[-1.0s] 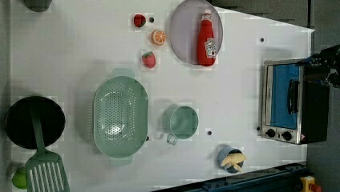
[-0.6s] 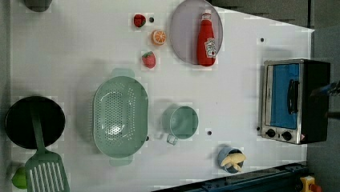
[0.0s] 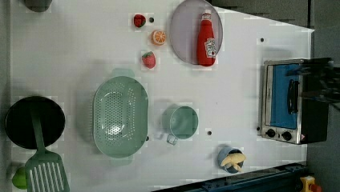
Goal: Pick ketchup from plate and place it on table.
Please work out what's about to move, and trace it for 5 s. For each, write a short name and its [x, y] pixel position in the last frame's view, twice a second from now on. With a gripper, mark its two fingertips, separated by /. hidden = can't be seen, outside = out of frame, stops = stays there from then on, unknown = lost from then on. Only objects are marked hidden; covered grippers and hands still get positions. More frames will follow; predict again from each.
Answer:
red ketchup bottle: [206, 41] [206, 41] [206, 41] [206, 41] [205, 41] [206, 40] [207, 38] [213, 35] [246, 29] [274, 46] [274, 83]
black robot gripper: [286, 73]/[300, 95] [242, 75]/[260, 88] [227, 63]/[247, 70] [215, 46]/[234, 51] [202, 41]/[218, 44] [195, 40]/[209, 42] [196, 38]/[206, 41] [201, 36]/[212, 38] [232, 27]/[244, 30] [260, 43]/[273, 46] [260, 80]/[273, 82]

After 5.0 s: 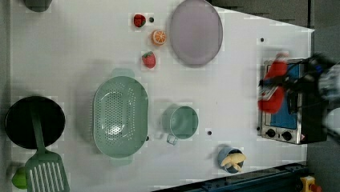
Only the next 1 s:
red ketchup bottle: [274, 86] [246, 98] [231, 103]
black robot gripper: [260, 83]/[273, 85] [234, 97]/[245, 99] [220, 101]/[231, 103]

